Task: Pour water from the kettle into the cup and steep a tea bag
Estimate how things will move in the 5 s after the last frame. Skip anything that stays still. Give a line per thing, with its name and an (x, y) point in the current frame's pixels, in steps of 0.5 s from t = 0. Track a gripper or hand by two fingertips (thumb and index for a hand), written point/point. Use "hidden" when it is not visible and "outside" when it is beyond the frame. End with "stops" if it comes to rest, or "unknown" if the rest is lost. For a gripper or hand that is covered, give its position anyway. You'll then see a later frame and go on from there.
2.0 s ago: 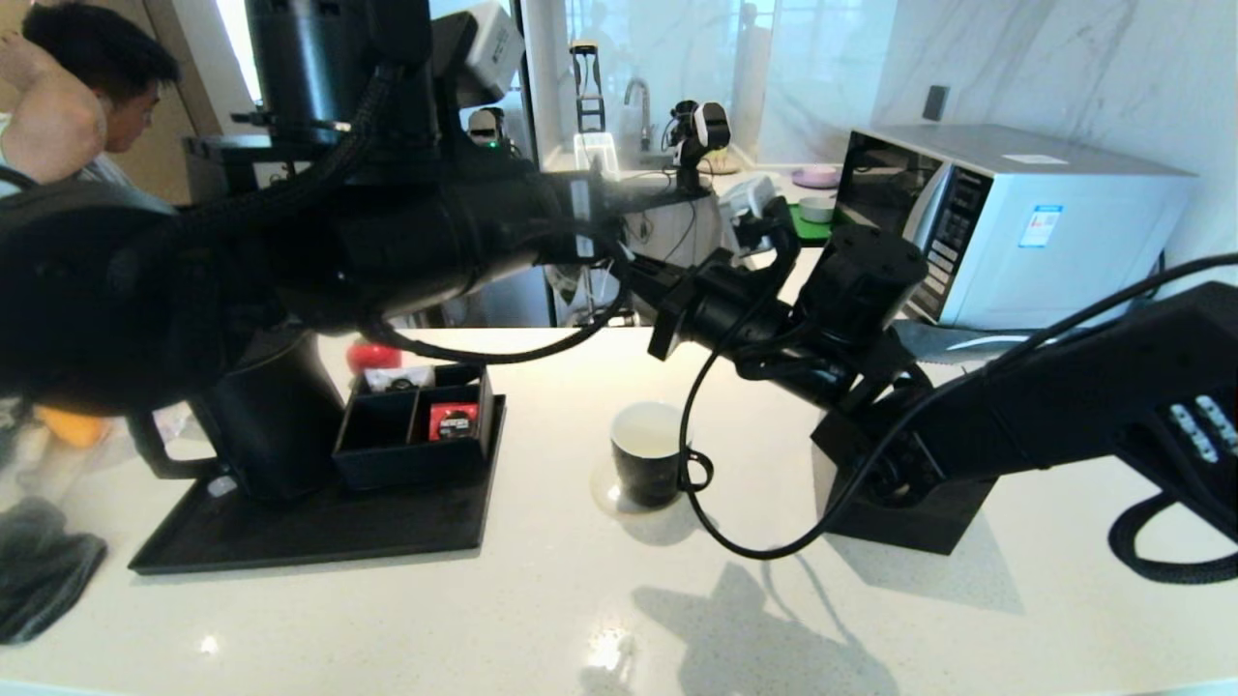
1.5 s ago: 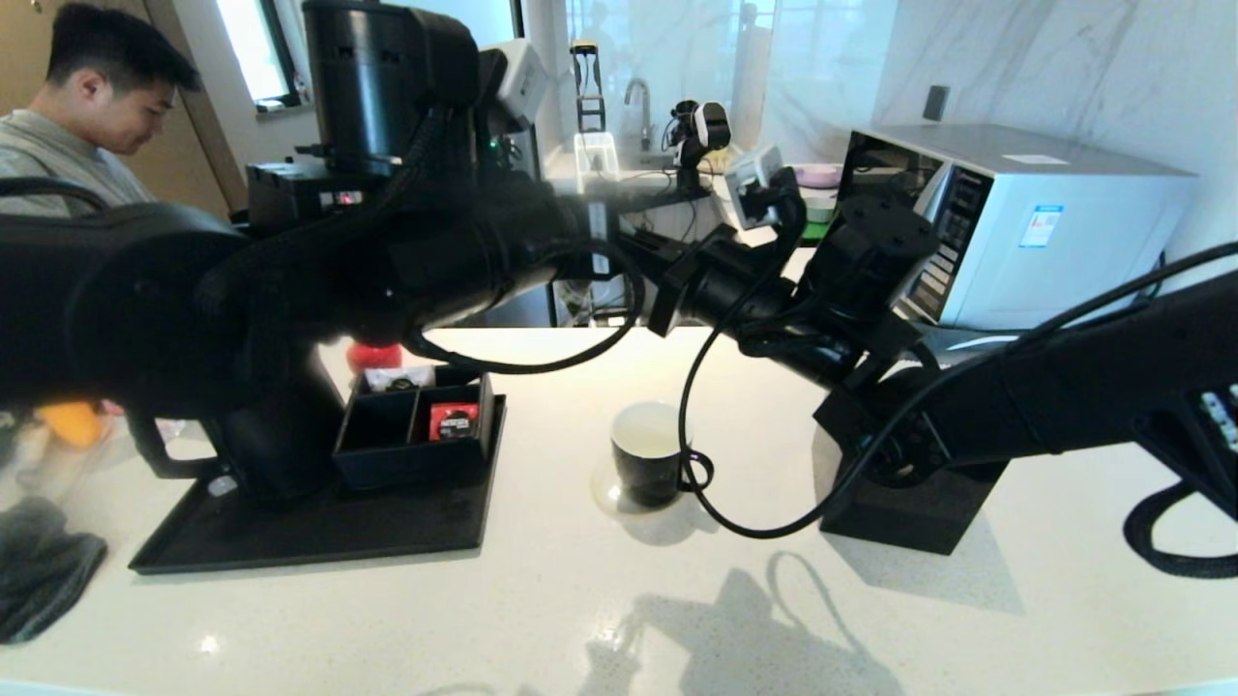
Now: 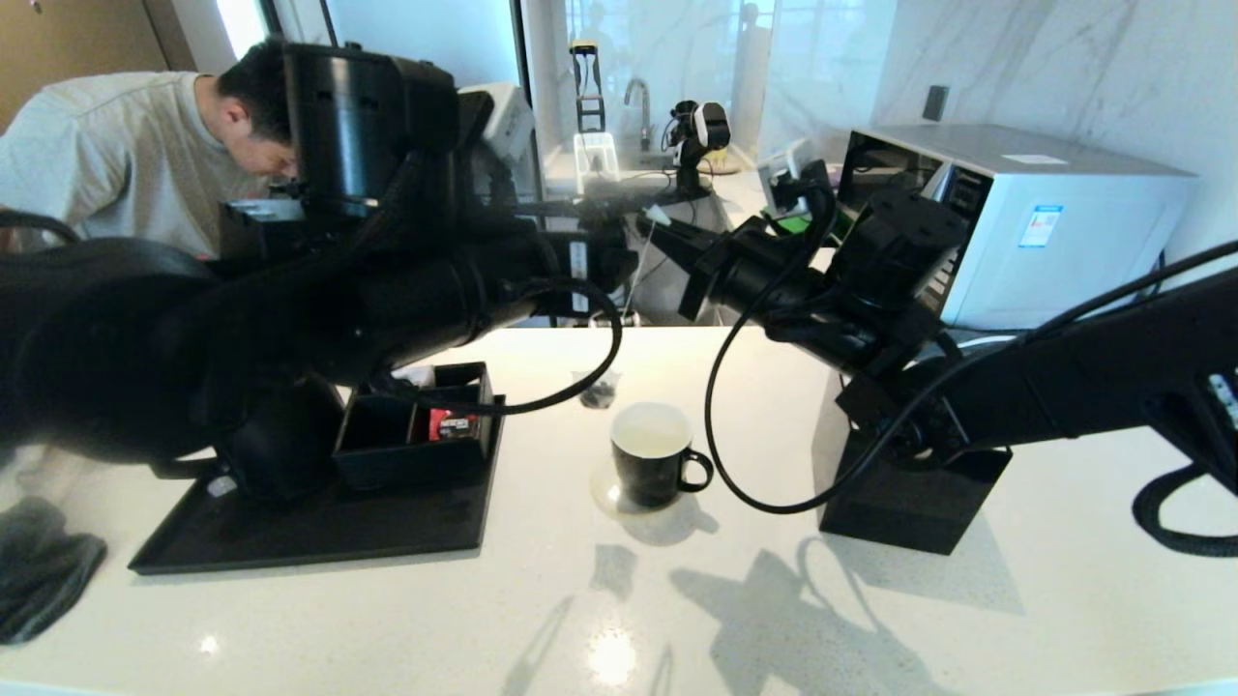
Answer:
tea bag: (598, 389) (602, 391) (682, 360) (656, 362) (634, 375) (671, 370) (687, 364) (637, 376) (654, 384) (621, 403) (610, 427)
robot's left gripper: (544, 243)/(639, 242) (527, 287)/(579, 290) (515, 356)/(518, 356) (438, 424)/(440, 425) (236, 493)/(239, 493) (113, 609)/(117, 609) outside outside outside outside outside
robot's right gripper: (645, 218)/(647, 217) (651, 217)/(653, 216) (662, 217)/(664, 217) (666, 208)/(667, 208) (665, 206)/(667, 206) (666, 207)/(668, 206) (665, 213)/(666, 212) (675, 217)/(676, 216) (675, 218)/(676, 217) (668, 234)/(669, 233) (647, 265)/(648, 264)

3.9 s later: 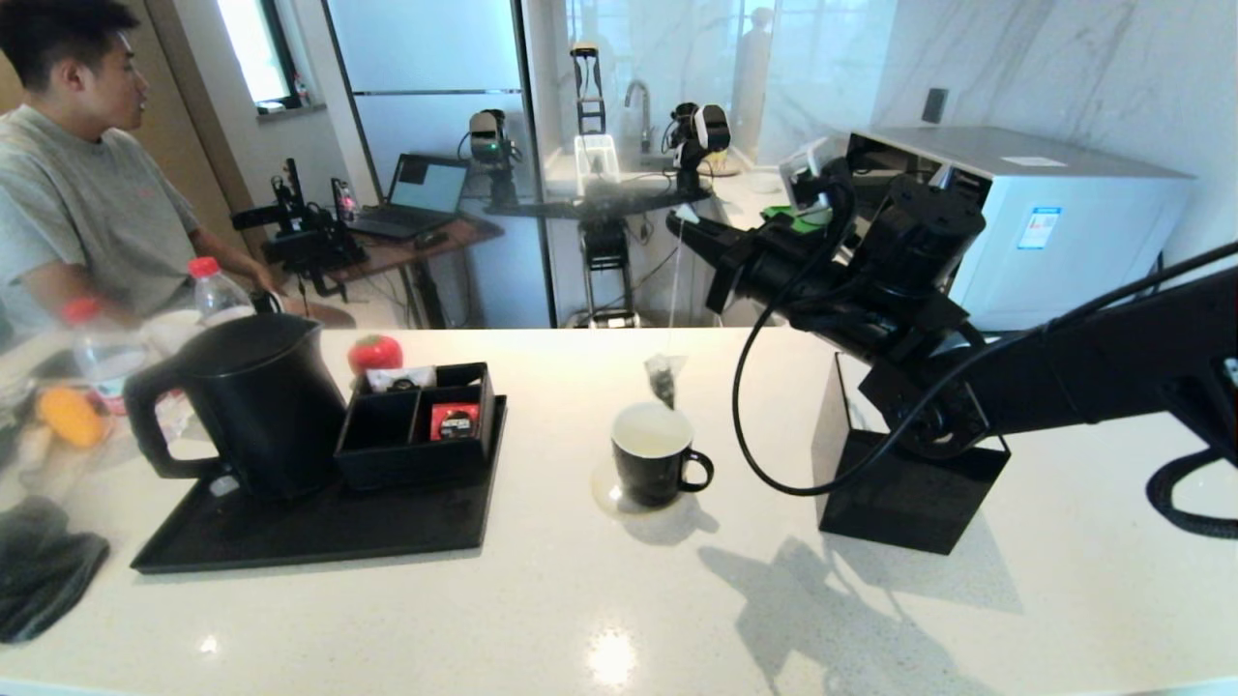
tea bag: (663, 379) (630, 398) (596, 418) (648, 454) (644, 453) (655, 420) (666, 432) hidden hidden (650, 437) (656, 433)
hand on the left: (275, 282)/(282, 292) (286, 286)/(295, 297) (298, 290)/(308, 302) (297, 284)/(306, 294) (296, 280)/(306, 290) (297, 280)/(307, 290) (297, 280)/(306, 290) (296, 279)/(306, 289) (296, 277)/(306, 287) (296, 275)/(306, 284) outside
robot's right gripper: (675, 217)/(676, 217) (671, 225)/(672, 224) (653, 261)/(655, 260) (644, 290)/(646, 289) (648, 309)/(649, 308) (641, 254)/(643, 253) (644, 304)/(646, 303) (642, 357)/(643, 356) (643, 352)/(644, 351) (655, 296)/(657, 295) (666, 289)/(667, 288)

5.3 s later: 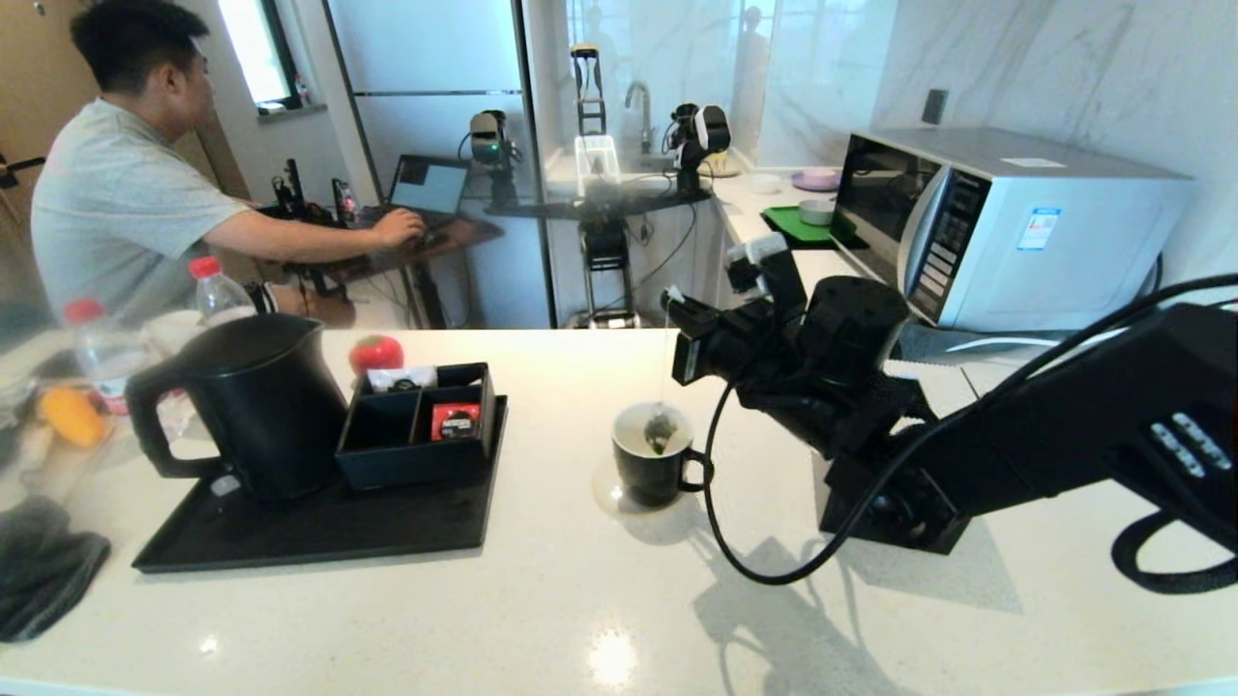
robot's right gripper: (669, 298)/(670, 297) (666, 324)/(667, 323) (656, 367)/(658, 367) (656, 344)/(658, 343) (661, 283)/(663, 282) (664, 293)/(666, 293) (674, 369)/(676, 368) (673, 381)/(675, 381) (671, 319)/(673, 319) (690, 309)/(692, 309) (708, 299)/(710, 299)

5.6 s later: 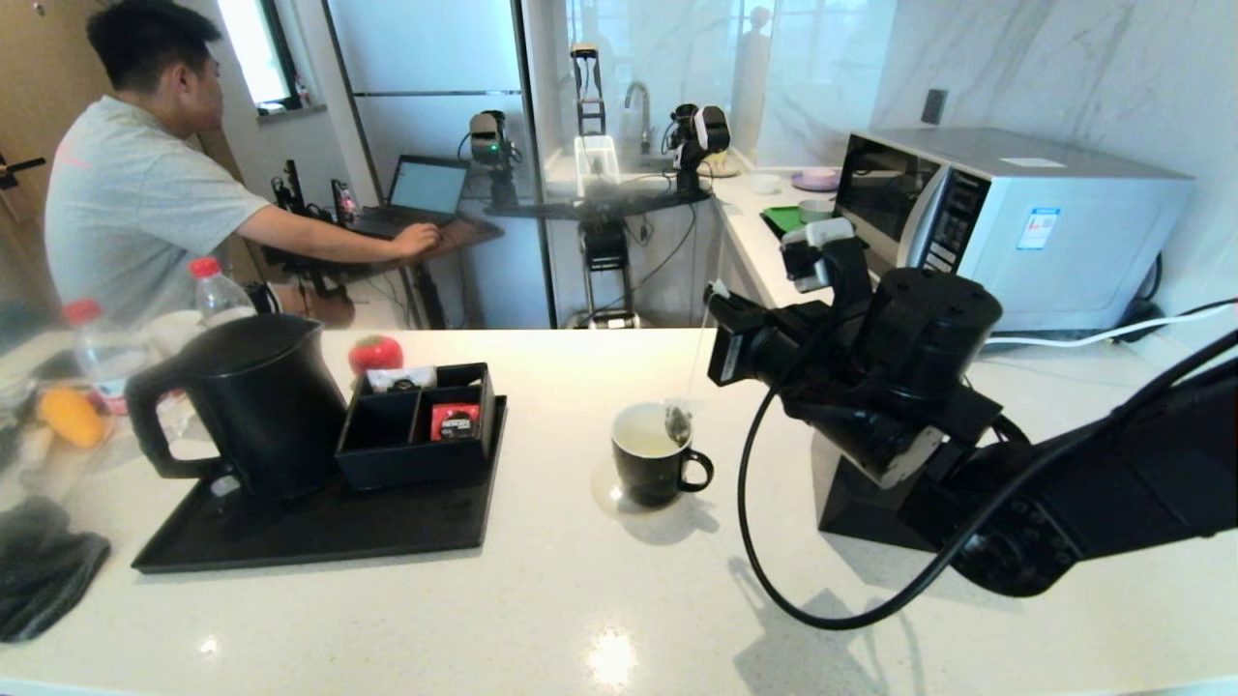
tea bag: (677, 421) (699, 402) (743, 360) (794, 336) (861, 348) (893, 345) (873, 375) (868, 383) (910, 371) (914, 378) (909, 396)
robot's right gripper: (715, 295)/(717, 295) (729, 287)/(731, 287) (772, 224)/(774, 224) (856, 174)/(858, 174) (892, 189)/(894, 188) (928, 194)/(931, 194) (956, 224)/(958, 224) (966, 241)/(968, 241) (979, 207)/(981, 207) (977, 237)/(980, 236) (980, 247)/(982, 246)

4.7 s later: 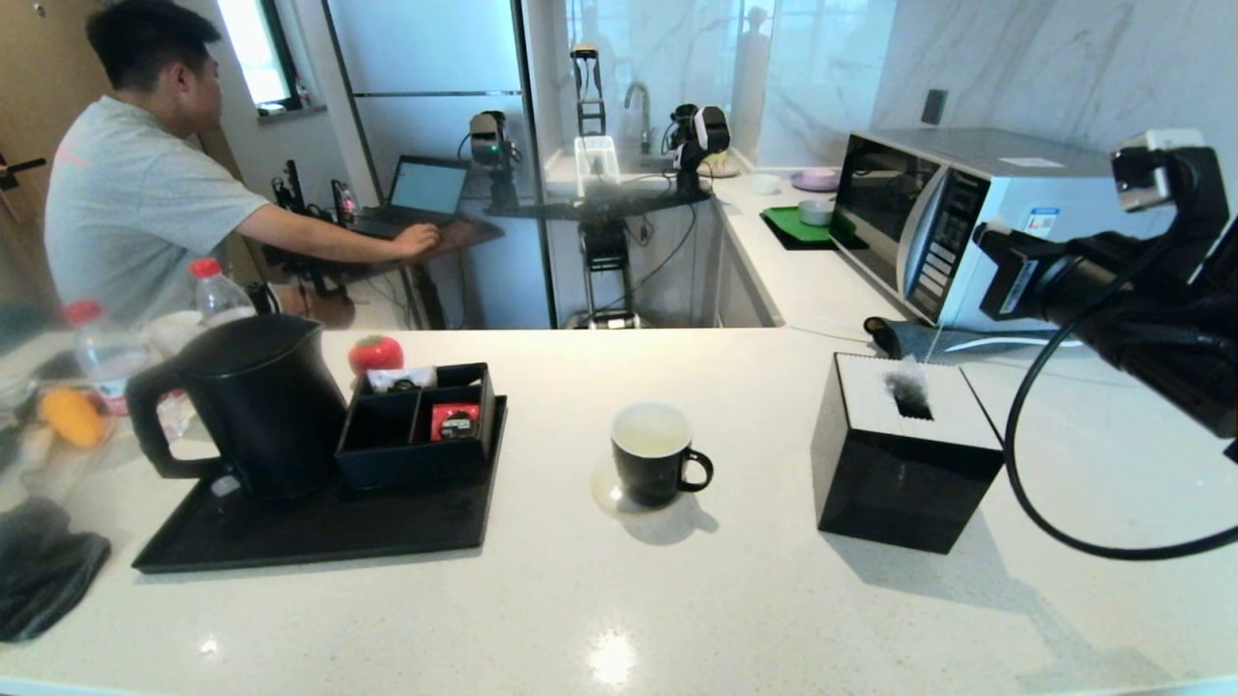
hand on the right: (427, 244)/(439, 234) (427, 244)/(439, 234) (427, 244)/(439, 234) (427, 244)/(439, 234) (427, 244)/(439, 234) (429, 244)/(440, 234) (429, 244)/(441, 234) (395, 247)/(406, 236) outside outside outside
robot's right gripper: (979, 239)/(981, 239) (977, 267)/(979, 266) (959, 313)/(961, 313) (937, 329)/(939, 329) (915, 338)/(932, 335) (903, 335)/(966, 325) (984, 296)/(1077, 279) (1130, 235)/(1134, 235) outside outside outside

